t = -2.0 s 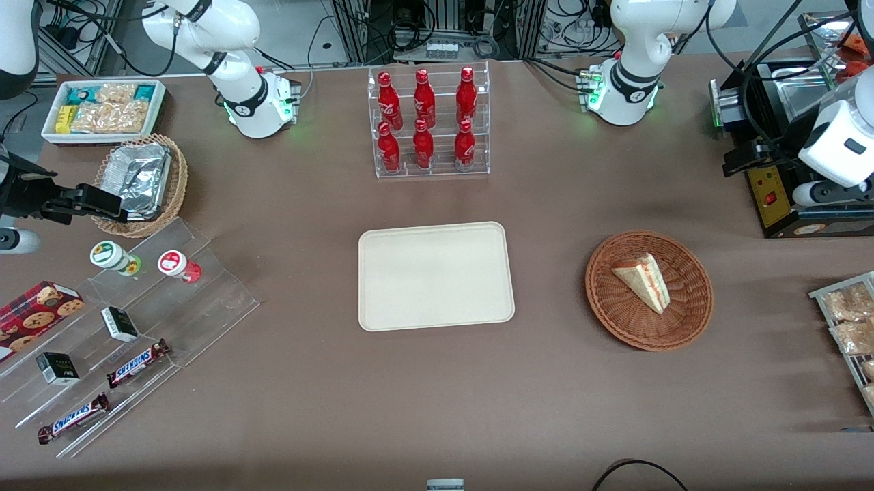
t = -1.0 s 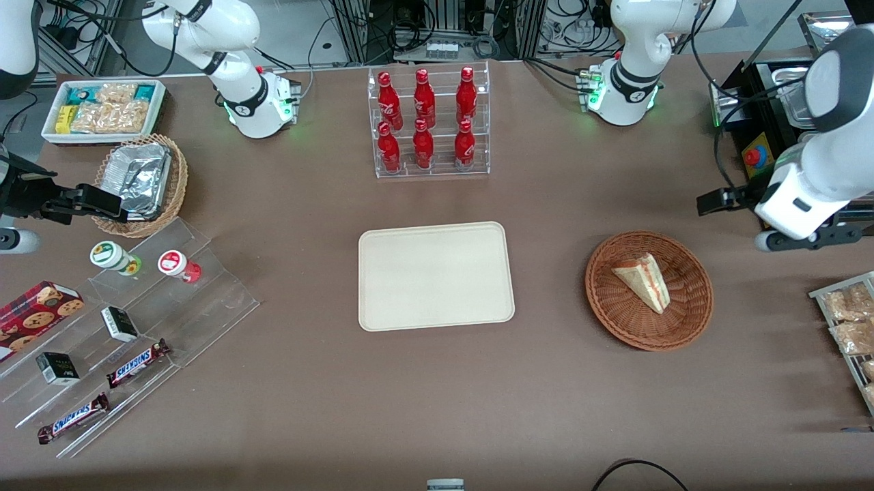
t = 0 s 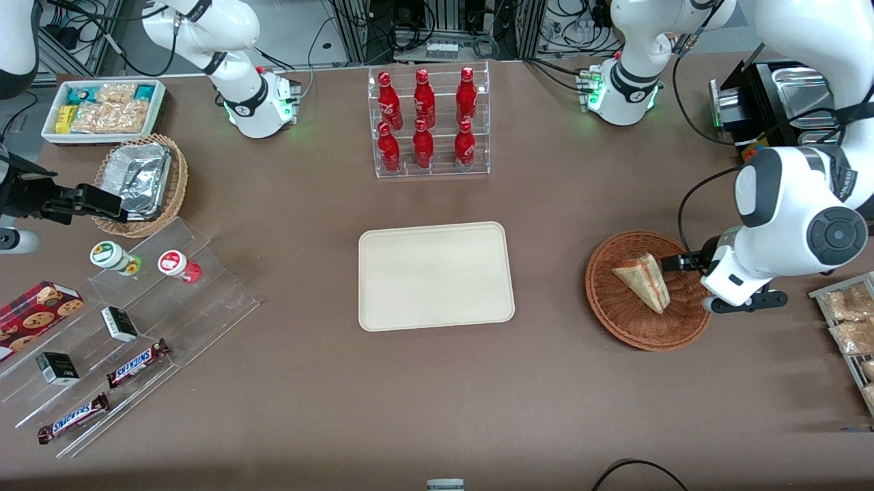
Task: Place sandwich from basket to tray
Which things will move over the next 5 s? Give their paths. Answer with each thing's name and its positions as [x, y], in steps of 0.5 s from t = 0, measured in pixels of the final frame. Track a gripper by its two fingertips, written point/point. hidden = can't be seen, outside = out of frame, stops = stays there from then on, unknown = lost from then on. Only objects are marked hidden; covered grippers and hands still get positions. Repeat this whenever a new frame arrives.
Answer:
wrapped triangular sandwich: [643, 281] [643, 281] [643, 281] [643, 281] [643, 281] [643, 281] [645, 281] [646, 281] [628, 278] [585, 271] [530, 266]
gripper: [667, 266]/[709, 260] [660, 271]/[698, 259] [642, 274]/[671, 252] [636, 276]/[663, 252] [635, 276]/[659, 253] [631, 280]/[654, 257] [635, 276]/[644, 266] [641, 272]/[646, 267] [637, 266]/[642, 262] [585, 249]/[591, 246] [519, 237]/[525, 235]

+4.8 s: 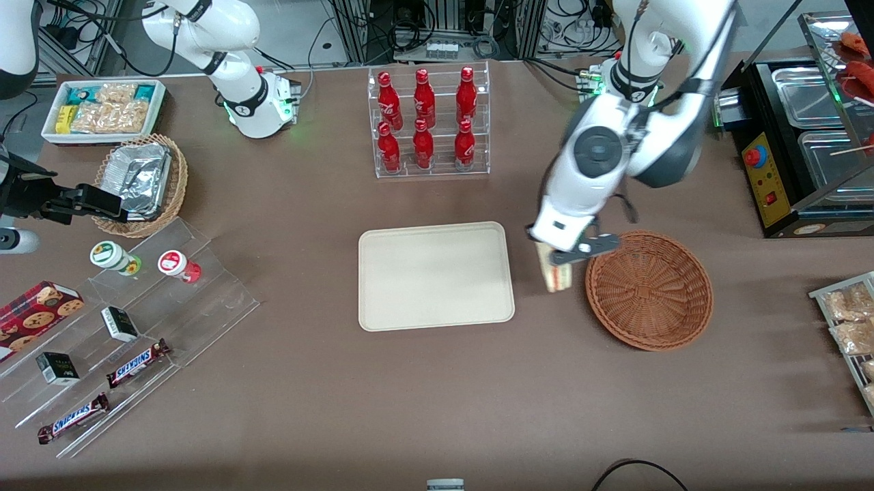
wrapped triangular sandwich: [554, 265] [491, 267] [450, 273] [439, 277] stops
gripper: [546, 240]/[552, 238] [486, 240]/[493, 238] [447, 247]/[453, 246] [434, 258]/[440, 257] [432, 260]/[438, 259] [432, 260]/[438, 259] [428, 263]/[443, 260] [413, 262]/[449, 254] [412, 241]/[453, 234] [442, 238]/[486, 237] [528, 248]/[576, 252]

